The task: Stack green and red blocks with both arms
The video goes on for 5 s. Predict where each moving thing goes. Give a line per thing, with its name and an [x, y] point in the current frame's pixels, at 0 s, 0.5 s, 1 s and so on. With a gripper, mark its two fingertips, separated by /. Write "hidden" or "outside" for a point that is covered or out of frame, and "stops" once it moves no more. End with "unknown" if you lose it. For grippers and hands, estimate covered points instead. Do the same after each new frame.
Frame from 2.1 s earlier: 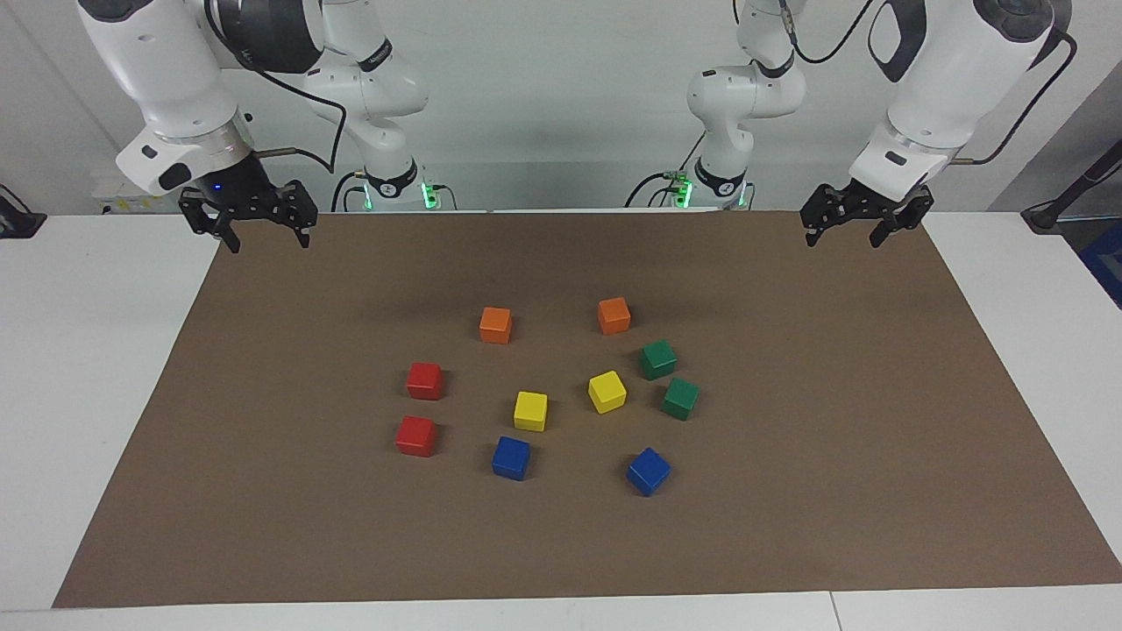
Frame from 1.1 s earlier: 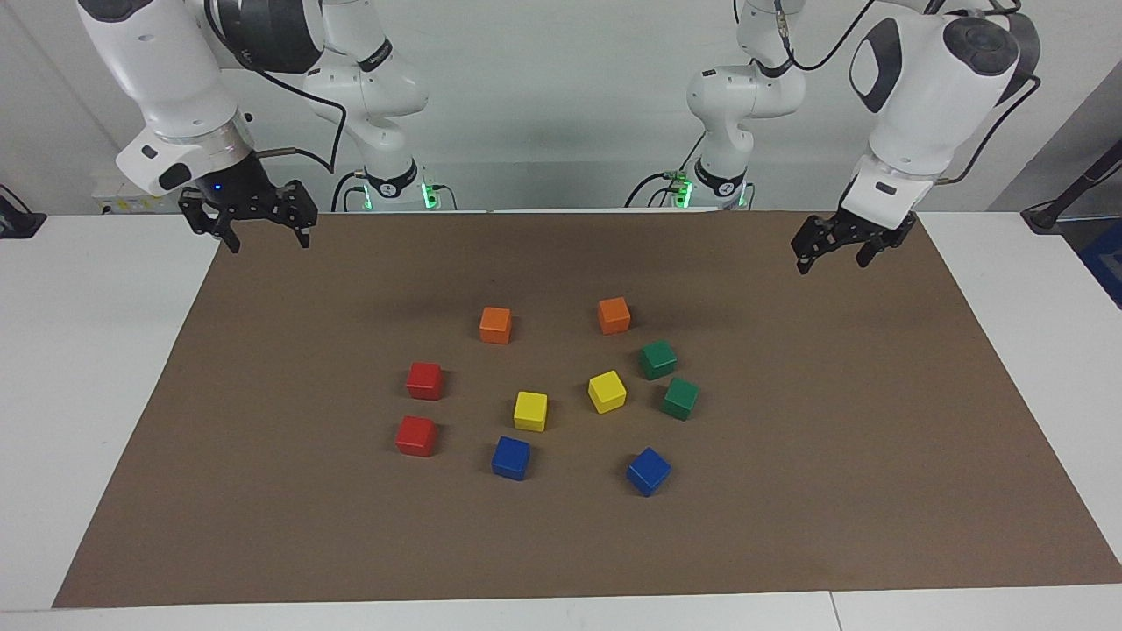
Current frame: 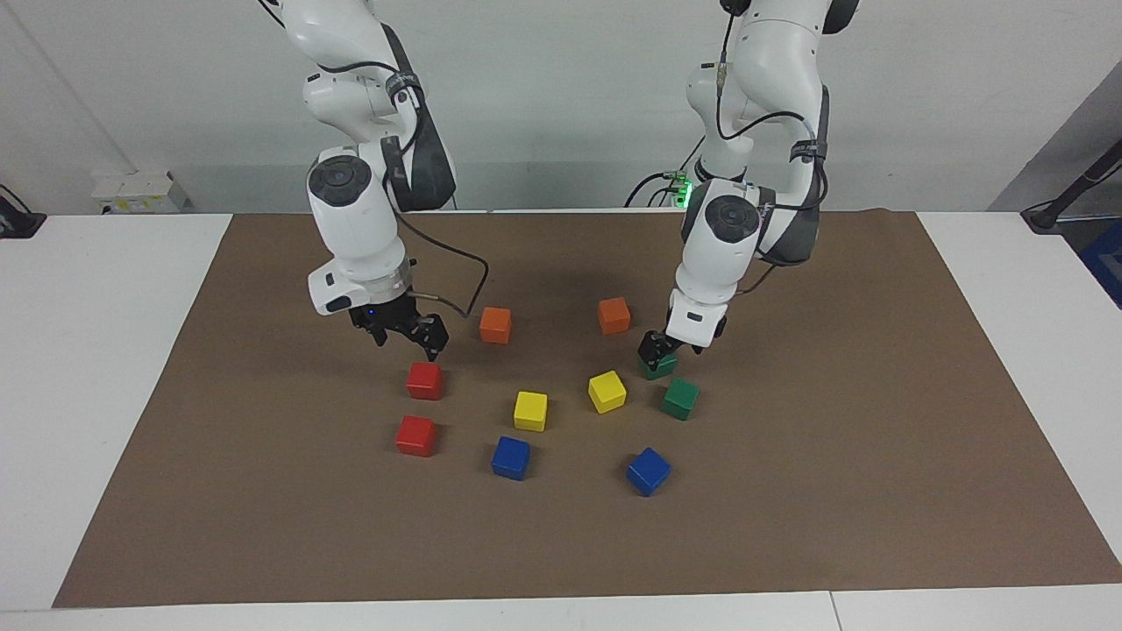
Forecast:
red block: [424, 380] [424, 380] [424, 380] [424, 380] [421, 380] [304, 366] [281, 374] stops
green block: [657, 359] [657, 359] [658, 359] [716, 336] [809, 342] [831, 363] stops
robot's left gripper: [646, 371]/[686, 356] [646, 374]/[684, 358] [646, 371]/[666, 361] [695, 343]/[719, 334] [807, 348]/[833, 345] [819, 370]/[845, 367] [816, 375]/[842, 372] [810, 375]/[840, 371] [808, 370]/[852, 355] [723, 408]/[740, 369] [699, 414]/[712, 375]
robot's right gripper: [392, 360]/[439, 374] [398, 376]/[445, 386] [402, 388]/[449, 394] [413, 392]/[440, 396] [398, 389]/[427, 391] [273, 371]/[304, 370] [274, 388]/[302, 388] [268, 387]/[306, 389] [254, 377]/[308, 379] [354, 401]/[407, 411] [385, 439]/[436, 453]

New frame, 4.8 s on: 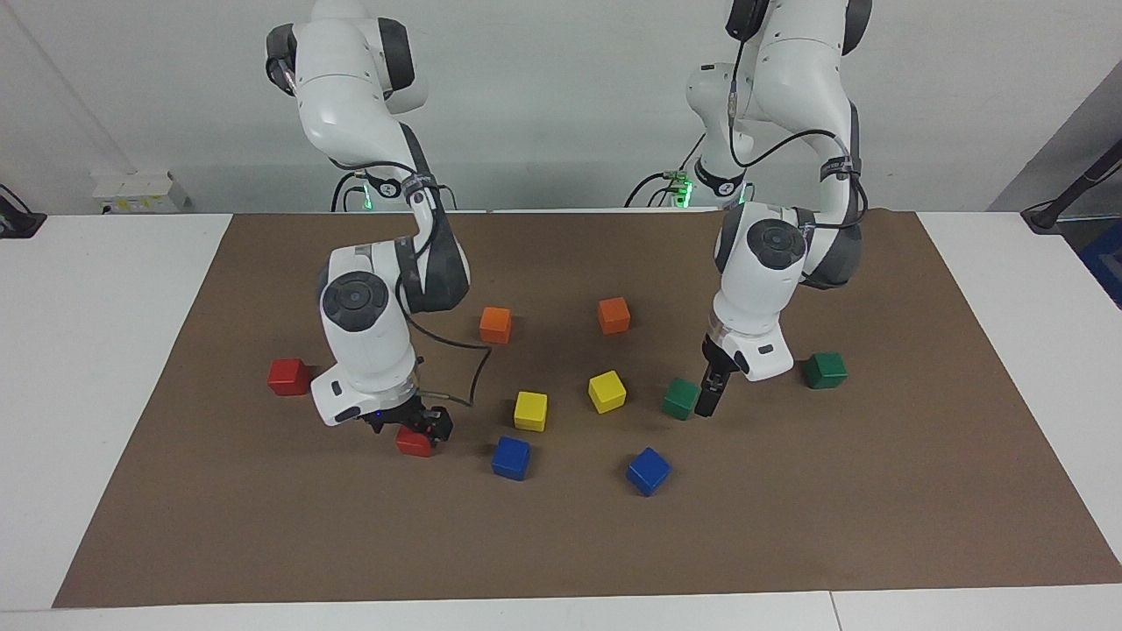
red block: [415, 436] [415, 436] [415, 436] [384, 416] [316, 380] [273, 363] stops
green block: [680, 398] [680, 398] [681, 398] [737, 365] [811, 336] [841, 342] [841, 353] stops
robot's left gripper: [708, 413]/[720, 373] [679, 415]/[697, 378] [679, 414]/[689, 391] [719, 386]/[736, 368] [808, 330]/[836, 325] [824, 348]/[852, 347] [829, 358]/[857, 358] [828, 360]/[856, 359] [816, 354]/[863, 353] [849, 290]/[903, 288] [836, 264]/[891, 262]
robot's right gripper: [380, 428]/[431, 441] [390, 444]/[439, 457] [400, 441]/[434, 449] [396, 433]/[424, 437] [288, 371]/[318, 371] [269, 372]/[298, 374] [268, 378]/[297, 380] [262, 376]/[301, 379] [245, 340]/[303, 339] [268, 264]/[330, 258] [266, 257]/[328, 252]

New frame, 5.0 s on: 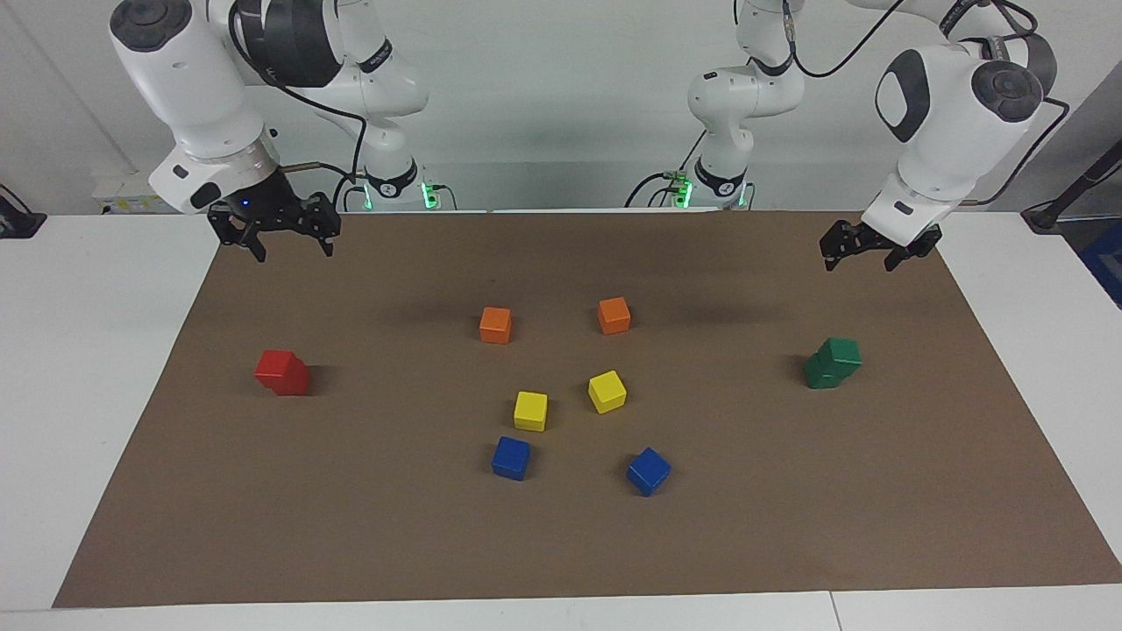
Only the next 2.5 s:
robot's left gripper: [834, 265]/[889, 264] [832, 265]/[886, 264] [825, 261]/[880, 262] [817, 260]/[873, 262] stops

